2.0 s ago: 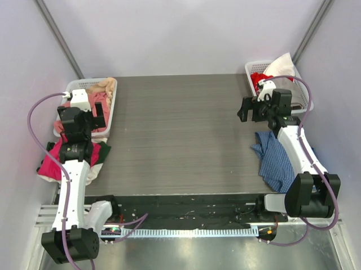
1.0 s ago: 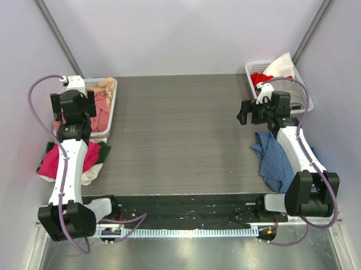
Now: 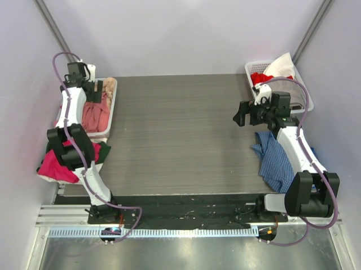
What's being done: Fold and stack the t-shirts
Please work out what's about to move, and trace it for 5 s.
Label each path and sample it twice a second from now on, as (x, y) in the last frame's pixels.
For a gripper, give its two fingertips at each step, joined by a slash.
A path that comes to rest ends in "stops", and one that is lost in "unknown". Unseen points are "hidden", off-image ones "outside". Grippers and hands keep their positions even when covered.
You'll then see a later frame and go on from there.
salmon pink t-shirt: (85, 113) (85, 113) (85, 113) (106, 100) (134, 87) (170, 100) (184, 113) (189, 120) (195, 117) (202, 112) (207, 114)
robot's left gripper: (78, 99)/(97, 101) (84, 109)/(98, 110) (93, 111)/(93, 111) (107, 86)/(107, 86) (133, 72)/(133, 72) (164, 68)/(164, 68) (178, 96)/(179, 96) (206, 102)/(206, 103) (212, 95)/(212, 95) (215, 83)/(215, 83) (219, 80)/(226, 86)
robot's right gripper: (234, 118)/(250, 114) (233, 119)/(249, 115) (233, 119)/(249, 115) (232, 122)/(247, 119) (232, 124)/(247, 120) (232, 125)/(247, 122) stops

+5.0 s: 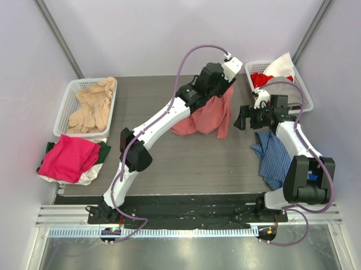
salmon pink t-shirt: (207, 114) (208, 118) (207, 117) (207, 117) (207, 117) (207, 117) (208, 116) (210, 114) (226, 101) (240, 105) (243, 110)
robot's left gripper: (219, 80)/(226, 86) (210, 85)/(224, 97) (150, 86)/(166, 95) (150, 97)/(164, 106) (149, 100)/(162, 108) (150, 110)/(163, 118) (160, 118)/(171, 126) (164, 120)/(174, 128) (170, 125)/(179, 133) (172, 121)/(180, 129) (190, 120)/(198, 129)
robot's right gripper: (235, 125)/(250, 122) (224, 129)/(237, 124) (204, 149)/(214, 140) (206, 147)/(216, 137) (203, 148)/(213, 138) (207, 142)/(208, 140) (212, 134)/(212, 134) (224, 92)/(224, 92) (267, 49)/(267, 49) (280, 44)/(280, 44) (275, 57)/(275, 57)

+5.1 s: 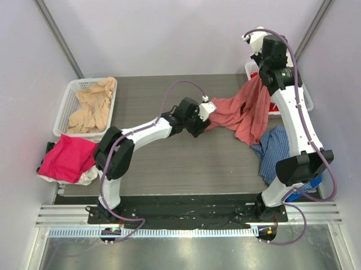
salmon pink t-shirt: (243, 111) (244, 113) (244, 114) (244, 115) (236, 118) (221, 121) (209, 124) (207, 126) (205, 128) stops
robot's left gripper: (197, 123)/(203, 132) (212, 128)/(216, 135) (210, 122)/(214, 128) (213, 120)/(213, 120) (201, 112)/(201, 112) (182, 102)/(182, 102) (152, 104)/(152, 104) (161, 108)/(161, 108) (155, 99)/(166, 108) (174, 117)/(184, 127) (173, 127)/(181, 137)
robot's right gripper: (274, 60)/(274, 60) (274, 66)/(274, 66) (273, 73)/(273, 73) (273, 80)/(273, 80) (270, 89)/(270, 89) (268, 92)/(268, 92) (261, 99)/(261, 99) (251, 102)/(251, 102) (242, 106)/(242, 106) (241, 110)/(241, 110) (241, 111)/(241, 111)

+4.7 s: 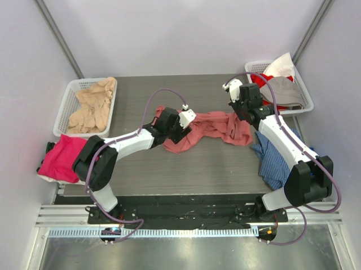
salmon pink t-shirt: (204, 127) (204, 127) (204, 127) (207, 125) (208, 113) (201, 93) (191, 70) (188, 72) (190, 70) (187, 51) (185, 54)
robot's left gripper: (173, 125)/(182, 135) (174, 128)/(181, 137) (178, 127)/(181, 132) (179, 124)/(179, 124) (157, 85)/(157, 85) (139, 57)/(139, 57) (115, 17)/(115, 17) (98, 12)/(98, 12) (104, 7)/(104, 7) outside (69, 7)/(69, 7)
robot's right gripper: (241, 111)/(241, 111) (241, 111)/(241, 111) (243, 113)/(243, 113) (245, 110)/(245, 110) (270, 69)/(270, 69) (277, 49)/(277, 49) (295, 25)/(295, 25) (283, 44)/(283, 44) (284, 30)/(284, 30) (286, 8)/(286, 8) (308, 19)/(308, 19)

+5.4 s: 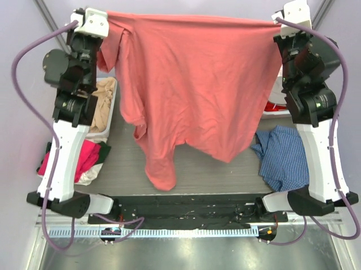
salmon pink t-shirt: (189, 86) (185, 59) (185, 63) (190, 105) (191, 72) (159, 59) (96, 94) (117, 109) (125, 119) (124, 124) (122, 128)
robot's left gripper: (82, 9)/(82, 9) outside (86, 19)/(86, 19) (115, 94)/(115, 94) (111, 56)/(111, 56) outside (45, 12)/(45, 12) (89, 42)/(89, 42) (105, 86)/(105, 86) (93, 109)/(93, 109) (78, 140)/(78, 140)
robot's right gripper: (300, 27)/(300, 27) (271, 17)/(271, 17) (276, 30)/(276, 30) (266, 87)/(266, 87) (270, 57)/(270, 57) (300, 9)/(300, 9) (330, 28)/(330, 28) (253, 70)/(253, 70) (200, 106)/(205, 101) (175, 113)/(183, 106) (162, 120)/(169, 112)

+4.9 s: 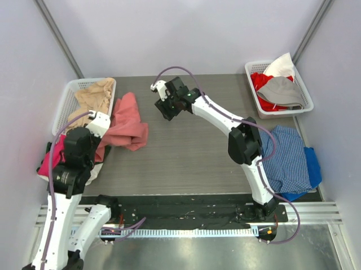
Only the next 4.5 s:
salmon pink t-shirt: (122, 127) (123, 130) (124, 132) (123, 133) (123, 133) (126, 129) (153, 107) (194, 81) (185, 95) (191, 94)
robot's left gripper: (83, 136)/(83, 136) (70, 153)/(70, 153) (86, 158)/(86, 158) (90, 165)/(90, 165) (91, 163)/(91, 163) (93, 152)/(93, 152) (107, 85)/(107, 85) (116, 54)/(116, 54) (109, 71)/(109, 71) (113, 58)/(113, 58)
robot's right gripper: (164, 118)/(171, 110) (151, 119)/(157, 112) (146, 128)/(151, 121) (136, 129)/(142, 120) (140, 130)/(142, 127) (151, 128)/(151, 128) (199, 71)/(199, 71) (254, 50)/(254, 50) (267, 63)/(267, 63) (260, 56)/(260, 56)

